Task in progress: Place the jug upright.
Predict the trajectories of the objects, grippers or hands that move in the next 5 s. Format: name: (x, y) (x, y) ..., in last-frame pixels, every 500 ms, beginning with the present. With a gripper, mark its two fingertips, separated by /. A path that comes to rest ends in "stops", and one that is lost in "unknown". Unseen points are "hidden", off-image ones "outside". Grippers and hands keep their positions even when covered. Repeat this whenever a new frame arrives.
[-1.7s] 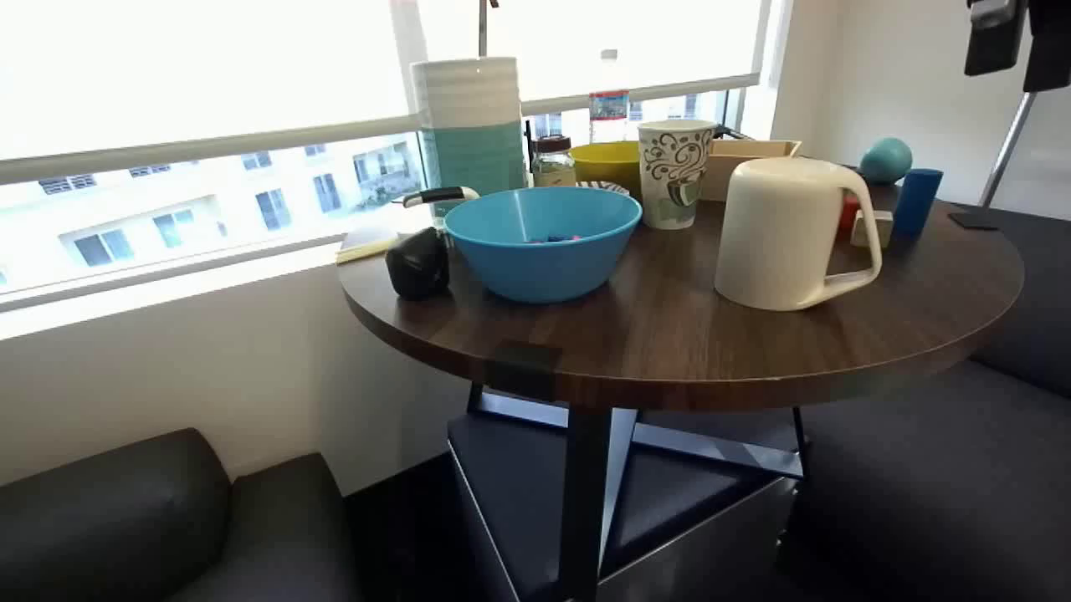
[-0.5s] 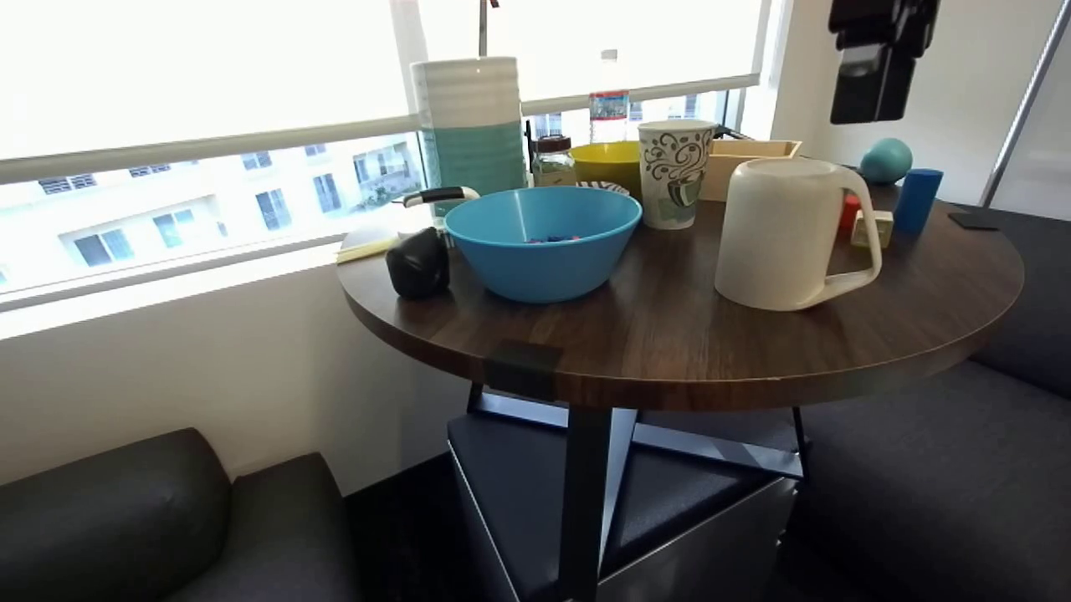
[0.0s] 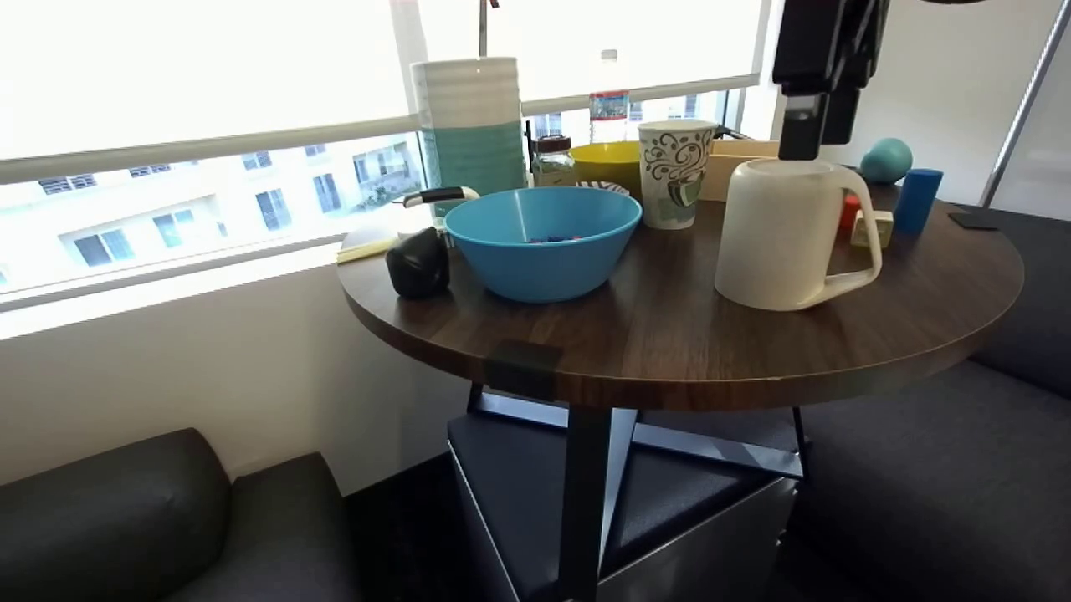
gripper: (831, 143)/(798, 159) (808, 160)/(772, 178) (802, 175)/(763, 189) (794, 168)/(754, 178) (793, 166)/(754, 176) (806, 153)/(768, 162) (812, 160)/(775, 171) (812, 168)/(775, 181) (801, 174)/(764, 188) (792, 177)/(757, 189) (790, 174)/(756, 181)

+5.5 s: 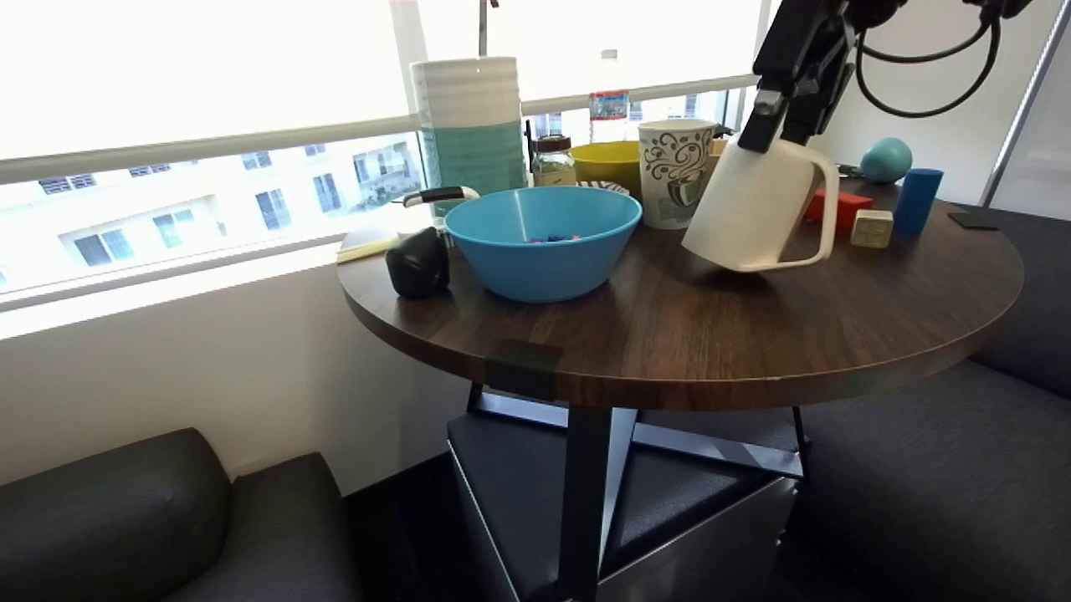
white plastic jug: (758, 204) (750, 199) (737, 190) (721, 179) (710, 176) (709, 186) (714, 199) (739, 226) (741, 237) stops
blue cylinder block: (915, 201) (908, 197) (894, 189) (894, 187) (892, 187) (898, 187) (904, 187) (902, 186) (908, 185) stops
gripper: (777, 176)/(754, 155) (774, 189)/(765, 149) (765, 188)/(756, 141) (755, 181)/(741, 127) (742, 179)/(730, 120) (737, 196)/(723, 139) (740, 202)/(724, 147) (746, 201)/(728, 141) (755, 200)/(730, 151) (792, 164)/(744, 143) (848, 116)/(786, 130)

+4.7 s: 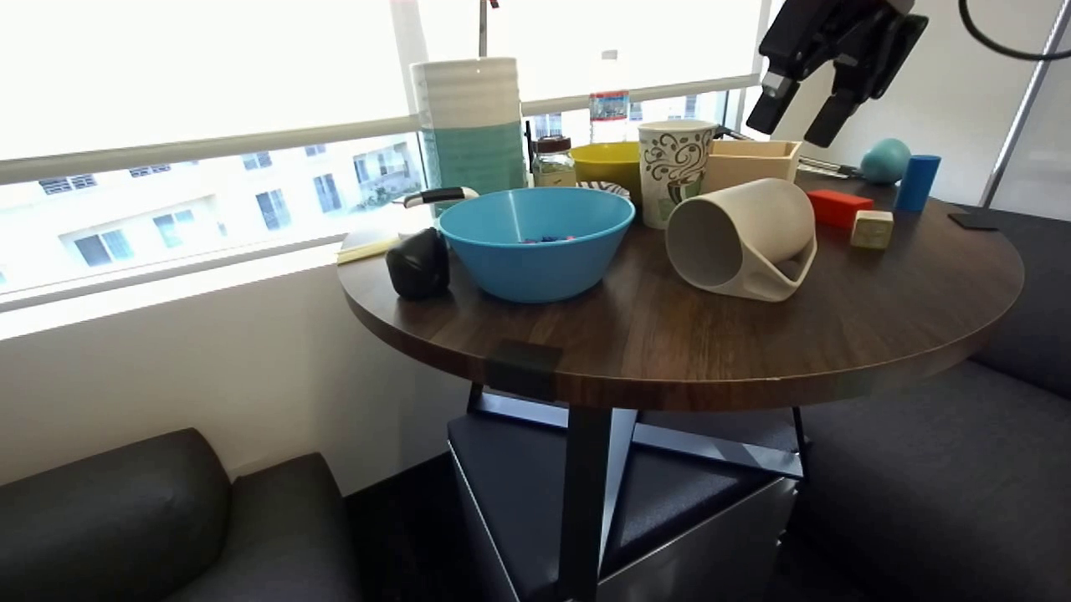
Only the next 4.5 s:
white plastic jug: (741, 237) (741, 237) (741, 237) (741, 237) (741, 237) (745, 237) (745, 222) (730, 205) stops
gripper: (814, 143)/(761, 132) (849, 119)/(786, 145) (798, 143)/(737, 189) (783, 154)/(719, 204) (780, 167)/(716, 219) (770, 180)/(720, 222) (764, 175)/(720, 208) (751, 169)/(744, 173) (759, 173)/(755, 175) (784, 146)/(746, 159)

